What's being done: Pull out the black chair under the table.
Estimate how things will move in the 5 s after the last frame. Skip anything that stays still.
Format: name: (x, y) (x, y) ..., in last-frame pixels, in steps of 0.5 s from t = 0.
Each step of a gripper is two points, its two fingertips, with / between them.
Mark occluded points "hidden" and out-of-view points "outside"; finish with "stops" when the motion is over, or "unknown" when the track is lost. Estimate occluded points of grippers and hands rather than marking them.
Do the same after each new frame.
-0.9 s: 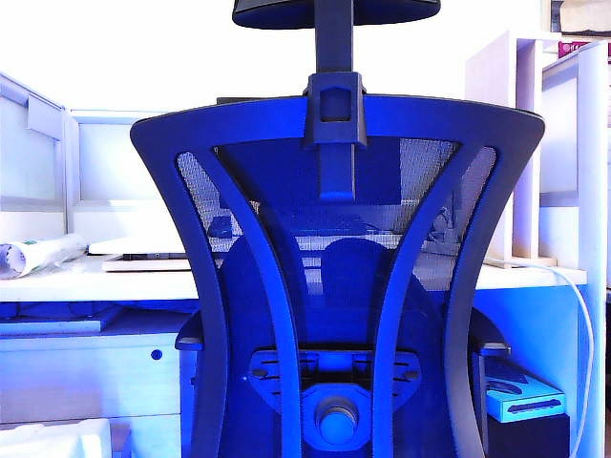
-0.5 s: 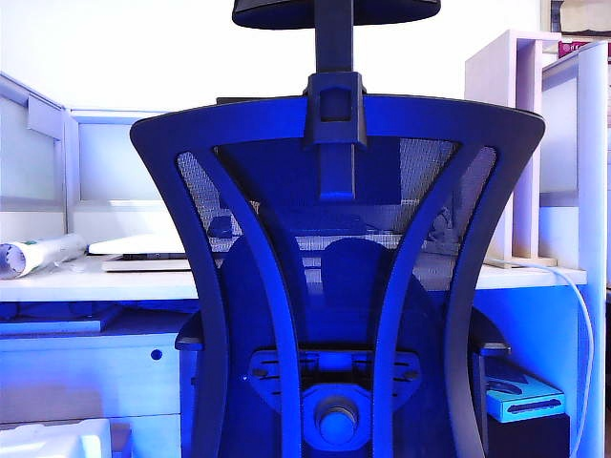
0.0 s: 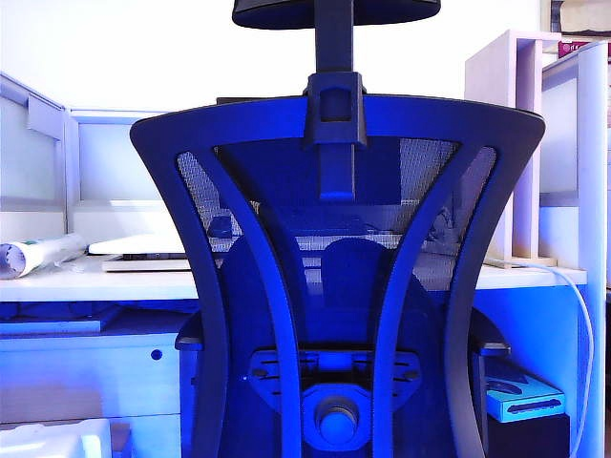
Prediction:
robot's right gripper: outside outside outside outside outside outside outside/(410, 3) (305, 2)/(352, 54) (306, 12)/(323, 28) (302, 2)/(320, 18) outside

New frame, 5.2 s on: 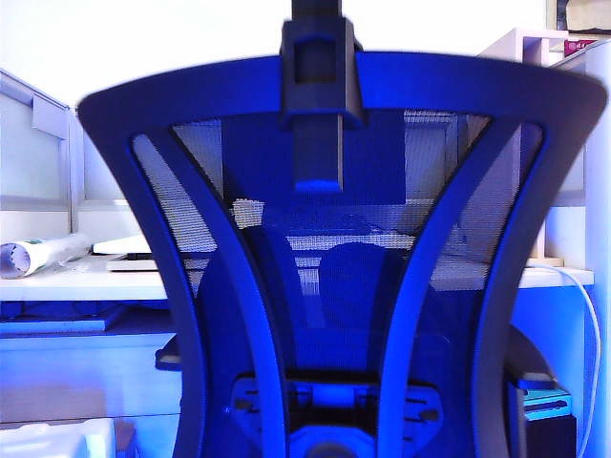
black mesh office chair: (341, 269) (347, 272) (348, 273) (355, 273) stops

